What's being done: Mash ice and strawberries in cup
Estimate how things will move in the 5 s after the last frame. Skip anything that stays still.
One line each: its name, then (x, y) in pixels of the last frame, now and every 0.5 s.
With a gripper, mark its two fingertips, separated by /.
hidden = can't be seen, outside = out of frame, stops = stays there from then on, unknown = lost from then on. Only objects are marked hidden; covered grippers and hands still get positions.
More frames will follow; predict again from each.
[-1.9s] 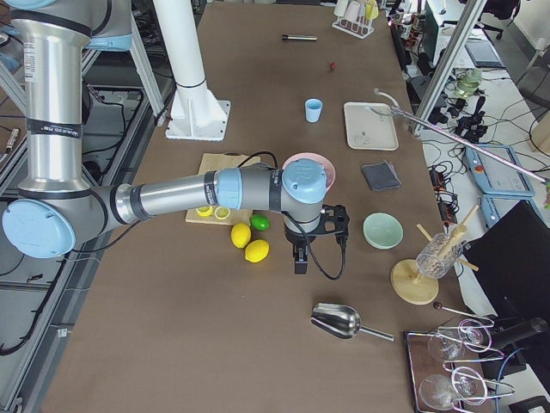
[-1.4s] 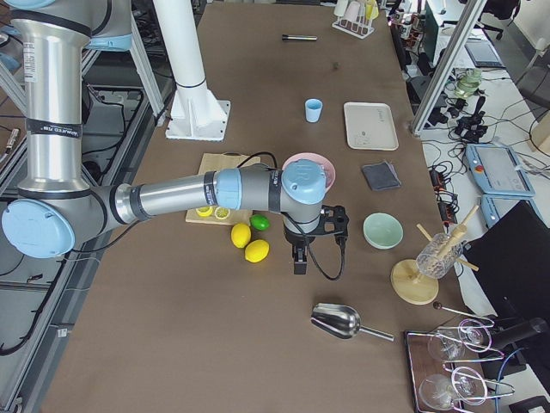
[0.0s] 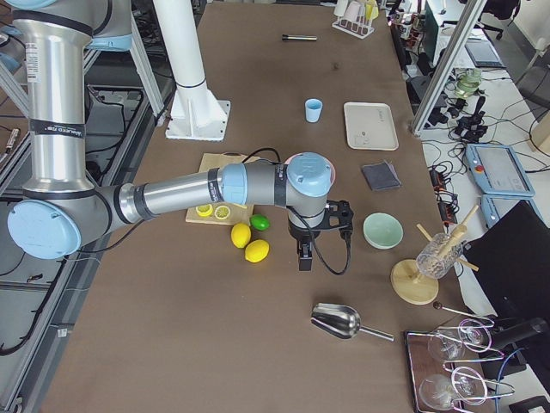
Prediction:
clear ice cube: hidden hidden hidden (319, 183) (319, 183) (319, 183) (319, 184) (320, 175) (321, 146) (321, 118) (319, 109)
robot's right gripper: (301, 235)/(303, 265) (306, 207)/(309, 234) (303, 175)/(313, 197) (303, 164)/(312, 182) (309, 168)/(316, 182) (313, 173)/(318, 183) (315, 176)/(319, 185) (316, 174)/(320, 182) (321, 147)/(324, 156) (322, 111)/(322, 120) (319, 91)/(318, 99)

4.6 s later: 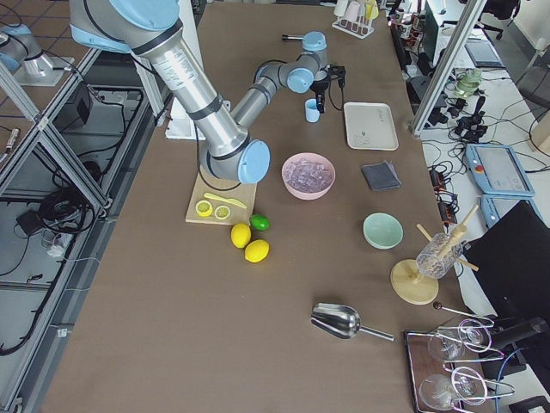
clear ice cube: (321, 113) (318, 109) (315, 104) (314, 102) hidden hidden hidden hidden hidden hidden hidden
robot's right gripper: (322, 105)/(322, 114) (318, 91)/(318, 98) (317, 93)/(316, 101) (317, 90)/(316, 103) (315, 113)/(317, 128) (302, 153)/(306, 168) (305, 163)/(309, 178) (311, 169)/(314, 182) (312, 176)/(314, 186) (310, 177)/(313, 186) (308, 179)/(310, 188)

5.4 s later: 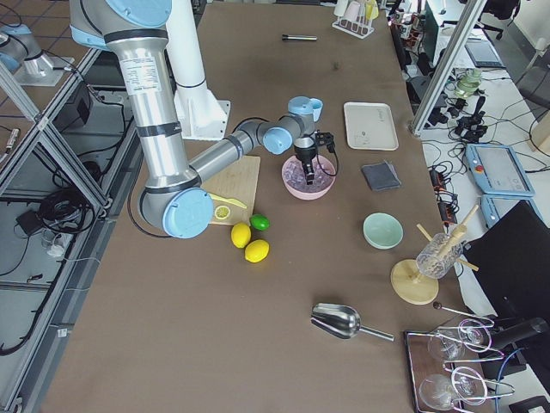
clear ice cube: (311, 183) (315, 162) (318, 140) (322, 118) hidden hidden hidden hidden hidden hidden hidden
robot's left gripper: outside outside outside outside outside outside outside outside (323, 19)/(322, 26) (329, 39)/(328, 47) (331, 49)/(329, 57)
robot's right gripper: (308, 179)/(310, 184) (312, 171)/(313, 176) (315, 160)/(316, 164) (320, 117)/(320, 121) (317, 88)/(317, 92) (317, 90)/(316, 95) (317, 93)/(316, 99) (321, 114)/(323, 131) (329, 151)/(337, 173) (315, 207)/(325, 233) (299, 232)/(307, 261)

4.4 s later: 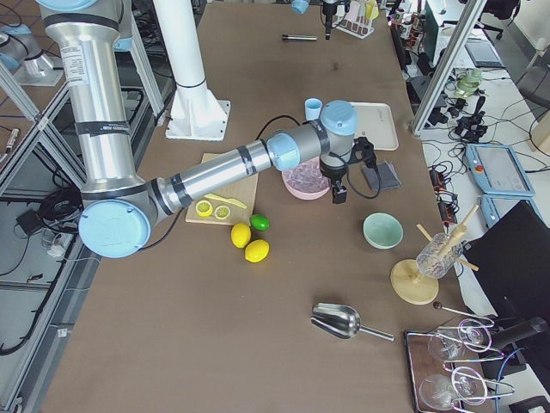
small red strawberry: (336, 65) (336, 65) (336, 65) (336, 65) (336, 66) (337, 67) (339, 69) (338, 74) (335, 85) (328, 92) (318, 98)
robot's left gripper: (329, 37)/(327, 45) (331, 48)/(329, 56) (335, 53)/(333, 62) (337, 54)/(335, 63) (337, 57)/(334, 65) (335, 63)/(334, 67) (338, 64)/(337, 68) (335, 76)/(336, 79) (331, 86)/(333, 89) (326, 91)/(329, 94) (314, 96)/(316, 99)
robot's right gripper: (317, 202)/(327, 227) (301, 230)/(309, 259) (285, 249)/(291, 280) (278, 256)/(283, 288) (278, 256)/(283, 287) (278, 256)/(282, 288) (276, 256)/(281, 288) (277, 257)/(282, 288) (287, 255)/(286, 287) stops

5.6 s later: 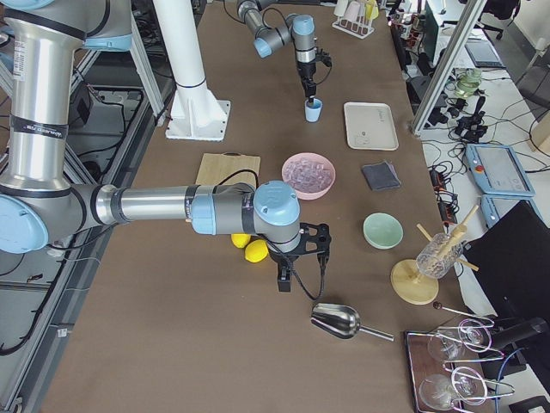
steel muddler with black tip: hidden hidden (299, 38) (299, 38) (299, 38) (299, 38) (301, 37) (305, 36) (311, 36) (324, 41) (337, 46)
robot's left gripper: (307, 97)/(310, 101) (306, 76)/(311, 85) (315, 44)/(317, 54) (313, 33)/(313, 41) (309, 32)/(309, 41) (305, 32)/(305, 39) (303, 35)/(303, 38) (303, 35)/(303, 38) (318, 30)/(318, 33) (350, 7)/(351, 10) (356, 25)/(357, 28)

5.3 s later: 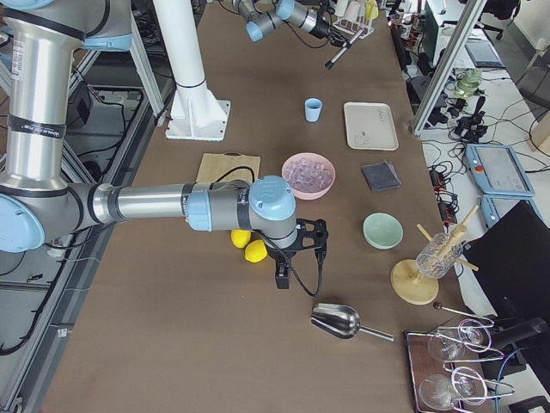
steel muddler with black tip: (344, 49) (338, 61) (332, 72) (328, 79) (327, 80) (327, 82) (327, 80) (327, 71) (327, 62) (320, 53) (311, 43)
robot's left gripper: (349, 42)/(350, 46) (342, 56)/(343, 60) (334, 70)/(335, 74) (328, 79)/(329, 83) (327, 79)/(328, 83) (332, 72)/(333, 76) (326, 83)/(327, 86) (331, 71)/(332, 75) (334, 58)/(334, 61) (320, 54)/(321, 56) (312, 38)/(312, 41)

